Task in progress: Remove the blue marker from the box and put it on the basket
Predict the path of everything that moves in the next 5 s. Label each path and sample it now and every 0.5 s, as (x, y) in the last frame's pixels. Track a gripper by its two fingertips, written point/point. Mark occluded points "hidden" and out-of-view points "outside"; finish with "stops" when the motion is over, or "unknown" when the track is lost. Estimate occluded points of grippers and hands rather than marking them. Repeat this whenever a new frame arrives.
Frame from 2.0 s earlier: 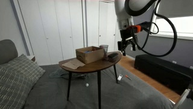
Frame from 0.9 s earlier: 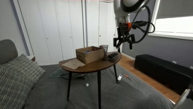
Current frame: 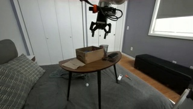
gripper: (105, 39)/(94, 37) (92, 38)/(85, 35) (91, 38)/(84, 34) (92, 41)/(86, 38) (91, 45)/(85, 42) (89, 47)/(84, 44) (87, 48)/(83, 45) (88, 49)/(84, 46) (89, 51)/(85, 49) (88, 53)/(85, 51) (87, 53)/(86, 52)

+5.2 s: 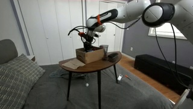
blue marker: (89, 51) (88, 47) (94, 43) (100, 39) (102, 41) (105, 42) (107, 43) (106, 44) (105, 45) stops
gripper: (87, 53)/(86, 52) (86, 48)/(85, 48) (89, 43)/(88, 42) (97, 40)/(96, 39) (103, 40)/(102, 39) (105, 43)/(104, 42) (104, 44)/(103, 43) (103, 45)/(102, 44) stops

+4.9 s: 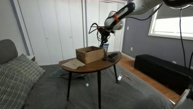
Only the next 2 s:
gripper: (102, 45)/(102, 44) (102, 44)/(101, 43) (102, 41)/(99, 38) (109, 37)/(102, 34) (120, 34)/(110, 33)

